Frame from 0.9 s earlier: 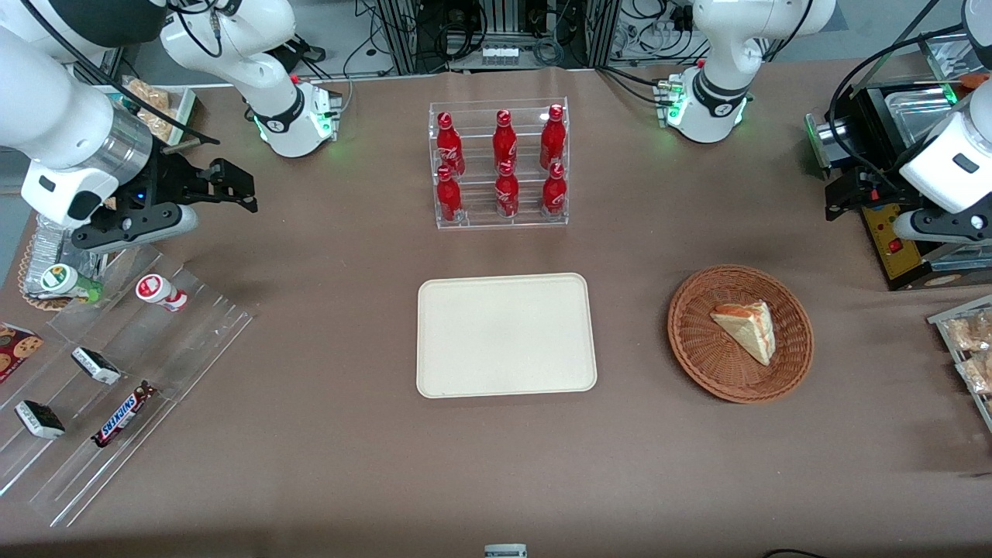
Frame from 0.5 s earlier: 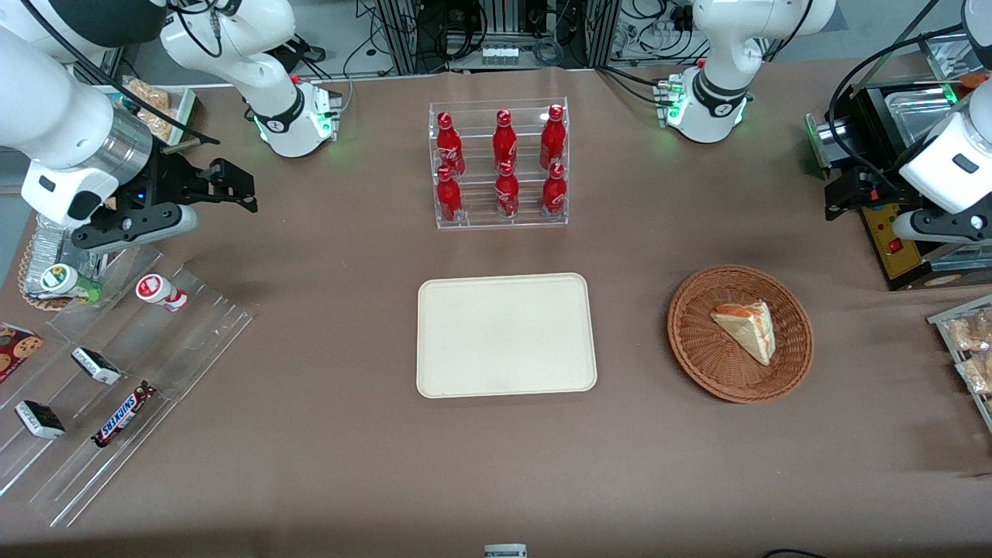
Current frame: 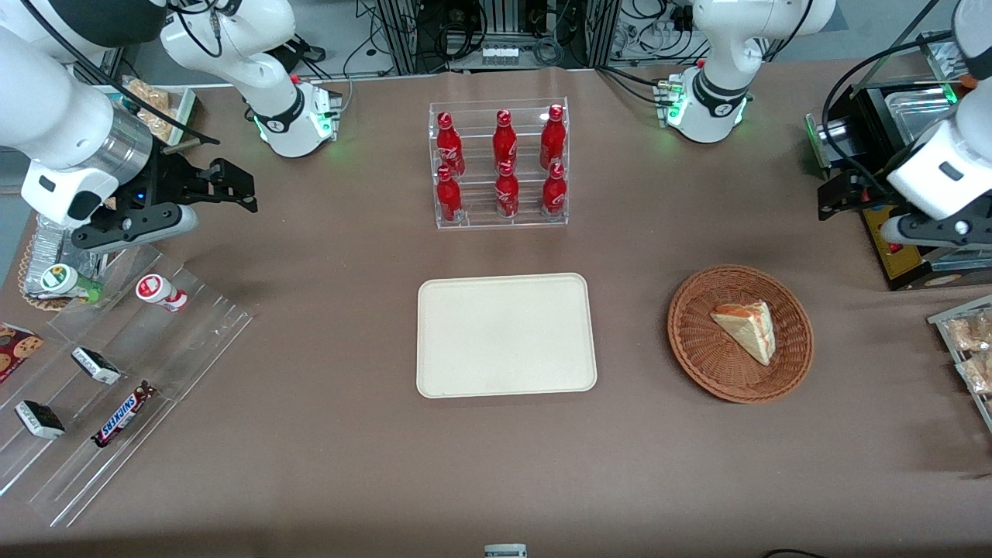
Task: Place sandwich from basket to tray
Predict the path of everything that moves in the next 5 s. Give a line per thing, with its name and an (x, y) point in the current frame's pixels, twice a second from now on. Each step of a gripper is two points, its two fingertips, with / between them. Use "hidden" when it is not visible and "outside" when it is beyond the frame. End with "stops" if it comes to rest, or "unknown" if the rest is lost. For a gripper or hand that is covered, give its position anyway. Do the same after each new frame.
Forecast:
triangular sandwich: (747, 330) (747, 330) (747, 330) (747, 330) (710, 337) (628, 342) (526, 339) (499, 335) stops
gripper: (823, 214)/(888, 218) (768, 266)/(821, 270) (749, 301)/(788, 284) (744, 330)/(761, 300) (745, 322)/(750, 314) (624, 324)/(630, 320) (509, 314)/(515, 313) (499, 312)/(506, 311) (483, 318)/(521, 309) (550, 292)/(600, 275) (692, 301)/(745, 286)

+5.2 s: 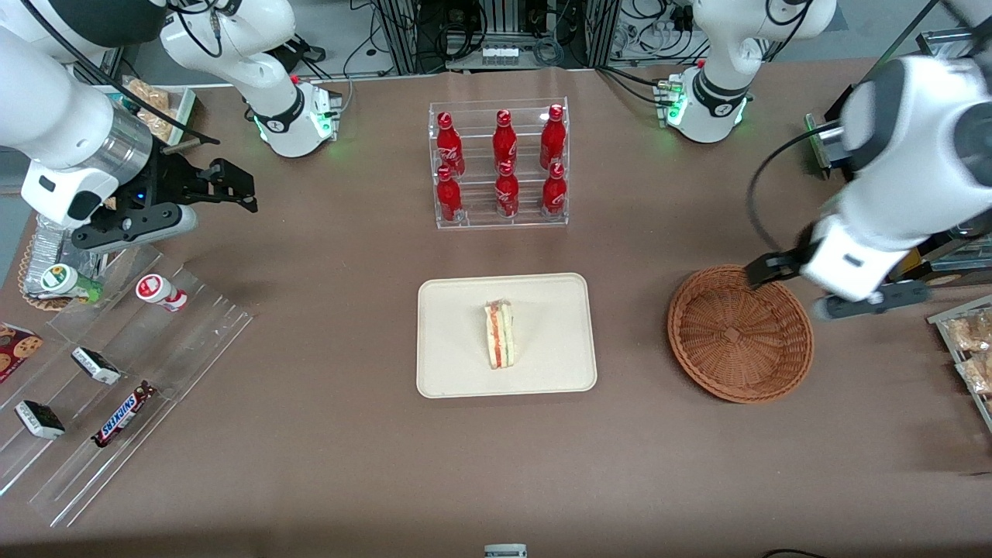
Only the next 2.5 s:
gripper: (755, 283)/(811, 272) (862, 248)/(924, 239) (874, 264)/(939, 254) (865, 248)/(930, 239) (859, 221)/(922, 215) (854, 212)/(921, 214)

